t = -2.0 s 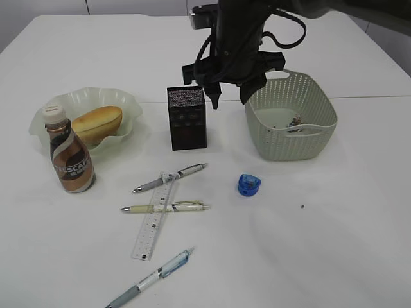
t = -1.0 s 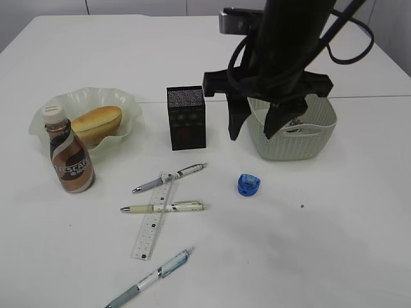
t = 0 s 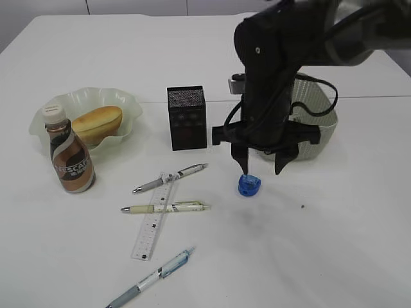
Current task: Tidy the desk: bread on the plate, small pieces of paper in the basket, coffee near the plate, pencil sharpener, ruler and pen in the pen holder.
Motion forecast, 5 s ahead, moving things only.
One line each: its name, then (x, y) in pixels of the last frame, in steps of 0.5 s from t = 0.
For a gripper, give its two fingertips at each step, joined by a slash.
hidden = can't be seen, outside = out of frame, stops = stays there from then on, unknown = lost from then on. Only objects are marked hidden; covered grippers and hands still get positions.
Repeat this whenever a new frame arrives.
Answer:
robot's right gripper: (247, 169)/(273, 168) (234, 165)/(258, 165) (234, 162)/(258, 163) (235, 161)/(258, 164) (236, 174)/(260, 177) (239, 177)/(262, 180) (239, 180)/(262, 183) stops

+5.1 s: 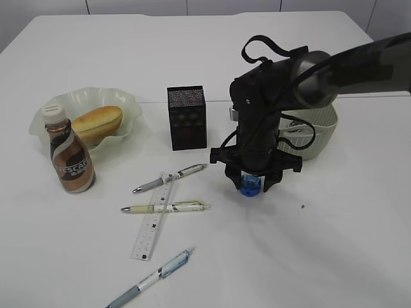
blue pencil sharpener: (250, 185) (252, 185) (252, 185) (252, 186) (233, 173) (214, 160) (196, 38) (220, 5) (204, 22) (191, 49) (189, 62)
robot's right gripper: (240, 184)/(263, 186) (240, 185)/(261, 187) (242, 185)/(259, 186) (241, 187)/(258, 187) (229, 191)/(246, 187) (201, 163)/(218, 158) (184, 33)/(203, 27) (217, 13)/(237, 6) (197, 28)/(214, 25) (183, 55)/(199, 52) (181, 72)/(195, 68)

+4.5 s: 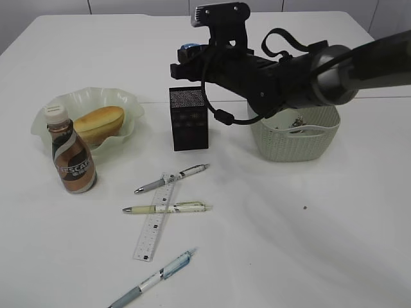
blue pencil sharpener: (190, 50) (188, 63) (187, 75) (187, 78) hidden hidden hidden hidden hidden hidden hidden
robot's right gripper: (183, 56)/(198, 53) (181, 72)/(195, 69) (181, 80)/(195, 76) (180, 84)/(196, 79) (179, 84)/(198, 80) (181, 74)/(202, 73) (206, 82)/(233, 80) (211, 122)/(243, 123) (195, 149)/(230, 153) (160, 176)/(189, 182) (156, 168)/(183, 170)

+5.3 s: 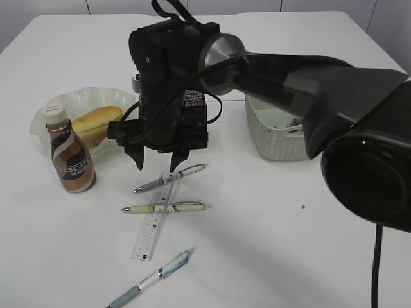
clear plastic ruler: (153, 216) (153, 216) (153, 216) (153, 216) (153, 216) (153, 216) (153, 218) (149, 207) (138, 184) (131, 153) (138, 105)
robot's right gripper: (142, 164)/(169, 166) (147, 174)/(173, 176) (150, 183)/(175, 185) (150, 188)/(175, 190) (147, 189)/(173, 192) (148, 191)/(168, 193) (150, 191)/(165, 193) (145, 185)/(160, 184) (128, 157)/(144, 155) (112, 125)/(129, 122) (112, 77)/(130, 71)

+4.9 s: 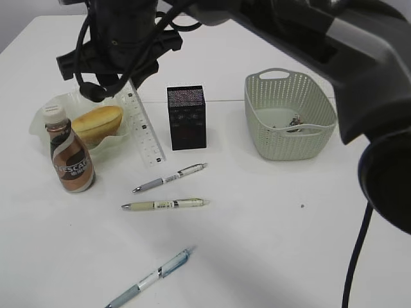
clear plastic ruler: (142, 121) (125, 53) (105, 8) (123, 15) (168, 12) (185, 29) (188, 52) (187, 73) hidden (179, 109) (179, 109)
robot's right gripper: (114, 87)/(131, 81) outside outside outside outside (187, 9)/(202, 5) (181, 31)/(195, 27) (180, 53)/(193, 49) (179, 60)/(193, 56) (175, 65)/(196, 60) (177, 2)/(203, 1)

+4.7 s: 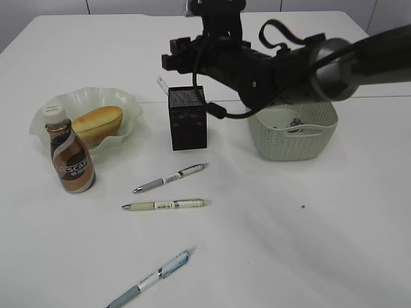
robot's left gripper: outside outside outside outside/(26, 146) (74, 125)/(94, 151) (105, 142)/(118, 169) (137, 164)/(145, 189) (159, 182)/(164, 206) (175, 186)/(180, 208) (176, 187)/(180, 210) (173, 198)/(177, 219)
robot's right gripper: (174, 45)/(196, 41) (181, 5)/(207, 5) (214, 55)/(243, 52) (241, 98)/(272, 95) (251, 96)/(283, 93) (312, 76)/(344, 76) (351, 80)/(382, 82) (330, 119)/(358, 119) stops

